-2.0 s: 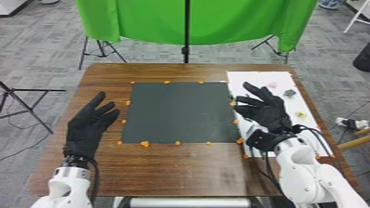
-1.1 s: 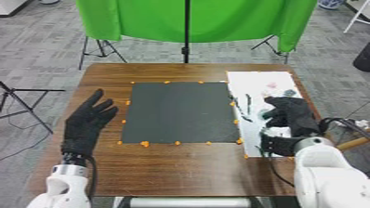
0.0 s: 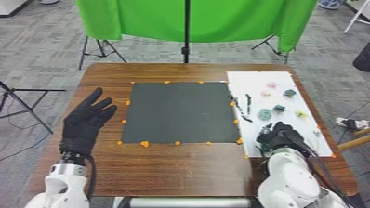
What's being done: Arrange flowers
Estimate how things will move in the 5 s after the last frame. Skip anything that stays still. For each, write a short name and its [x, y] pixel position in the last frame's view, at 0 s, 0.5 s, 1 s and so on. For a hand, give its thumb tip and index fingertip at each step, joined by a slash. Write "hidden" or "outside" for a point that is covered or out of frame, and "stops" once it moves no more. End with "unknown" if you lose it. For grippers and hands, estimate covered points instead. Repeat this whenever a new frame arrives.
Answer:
leafy green sprig: [264, 142] hidden hidden [246, 135] [203, 123] [164, 124] [147, 126] stops
left hand: [100, 90]/[110, 100] [98, 90]/[109, 100] [94, 91]/[105, 101] [86, 88]/[97, 99] [84, 83]/[96, 94] [92, 68]/[103, 80] [93, 60]/[105, 72] [91, 56]/[103, 69] [89, 60]/[101, 72] [81, 83]/[92, 95] [78, 87]/[90, 98]
right hand: [258, 139]/[267, 133] [257, 138]/[265, 133] [257, 140]/[262, 134] [243, 139]/[248, 132] [200, 122]/[206, 116] [161, 122]/[166, 116] [145, 125]/[150, 118] [145, 123]/[150, 116] [140, 121]/[149, 113] [171, 104]/[184, 88] [277, 109]/[292, 99]

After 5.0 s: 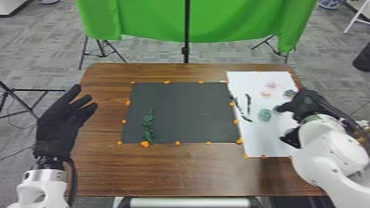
branched sprig with olive buds: hidden hidden [304, 139] [268, 135] [223, 130] [177, 125] [177, 128] stops
left hand: [78, 87]/[90, 98] [79, 87]/[91, 98] [80, 87]/[91, 98] [79, 87]/[91, 98] [79, 86]/[91, 97] [78, 86]/[90, 97] [83, 84]/[95, 95] [87, 83]/[98, 94] [88, 83]/[99, 94] [85, 88]/[96, 99] [82, 92]/[93, 103]
right hand: [277, 109]/[292, 99] [290, 123]/[301, 116] [302, 138]/[310, 132] [268, 135]/[275, 130] [222, 127]/[229, 123] [176, 120]/[182, 116] [175, 124]/[180, 120] [173, 126]/[179, 122] [172, 125]/[178, 121] [181, 107]/[192, 97] [231, 96]/[244, 87]

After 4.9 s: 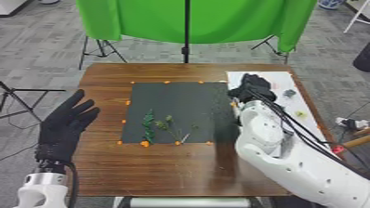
dark forked stem: [241, 107] [241, 107] [240, 107] [234, 111] [224, 117] [215, 124] [208, 125] stops
right hand: [230, 94]/[243, 84] [239, 107]/[248, 102] [234, 106]/[241, 101] [227, 109]/[233, 104] [219, 115]/[225, 110] [210, 121]/[217, 116] [206, 125]/[212, 119] [209, 125]/[218, 118] [249, 106]/[260, 94] [262, 127]/[271, 116] [255, 121]/[263, 112]

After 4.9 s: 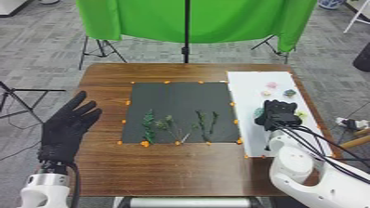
round pale teal flower: [261, 114] [256, 115] [229, 111] [169, 109] [135, 118] [139, 123] [138, 124] stops
left hand: [84, 93]/[95, 103] [83, 92]/[95, 103] [82, 91]/[93, 102] [84, 82]/[95, 93] [92, 70]/[103, 81] [95, 67]/[106, 79] [96, 70]/[107, 81] [97, 72]/[108, 84] [94, 75]/[104, 87] [84, 82]/[95, 93] [78, 89]/[90, 100]
right hand: [256, 121]/[265, 112] [251, 120]/[258, 112] [226, 116]/[231, 107] [168, 114]/[169, 104] [134, 122]/[132, 112] [137, 126]/[135, 117] [136, 126]/[133, 117] [135, 127]/[132, 117] [132, 121]/[132, 109] [163, 100]/[170, 86] [246, 92]/[255, 81]

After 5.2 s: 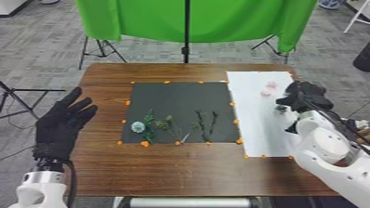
dark blue rose: [281, 109] hidden hidden hidden hidden hidden hidden [145, 111] stops
left hand: [79, 90]/[91, 101] [79, 91]/[91, 102] [79, 91]/[91, 102] [78, 91]/[90, 102] [84, 77]/[95, 88] [88, 59]/[100, 72] [90, 59]/[102, 72] [87, 65]/[99, 77] [79, 79]/[91, 91] [74, 90]/[87, 100] [69, 97]/[82, 107]
right hand: [277, 102]/[288, 92] [273, 112]/[281, 104] [275, 112]/[280, 106] [229, 103]/[233, 95] [170, 97]/[169, 88] [141, 99]/[138, 89] [143, 107]/[139, 98] [143, 107]/[140, 97] [171, 85]/[171, 72] [243, 75]/[249, 63] [291, 104]/[300, 95]

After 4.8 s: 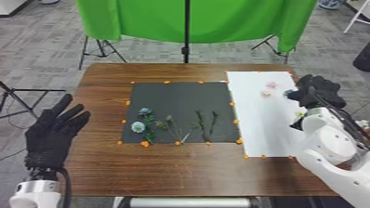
small yellow flower: [301, 114] hidden hidden hidden [158, 103] hidden hidden hidden [158, 121] stops
left hand: [69, 96]/[82, 107] [69, 98]/[82, 108] [71, 97]/[84, 107] [63, 103]/[76, 113] [68, 105]/[80, 115] [69, 101]/[82, 111] [72, 101]/[83, 111] [73, 103]/[84, 113] [74, 106]/[86, 116] [78, 106]/[90, 116] [80, 105]/[91, 115]
right hand: [288, 96]/[299, 86] [294, 115]/[303, 108] [295, 116]/[301, 110] [239, 107]/[243, 99] [160, 107]/[157, 97] [156, 118]/[151, 110] [158, 121]/[154, 113] [191, 104]/[191, 94] [234, 89]/[238, 79] [258, 96]/[265, 87] [258, 98]/[264, 89]

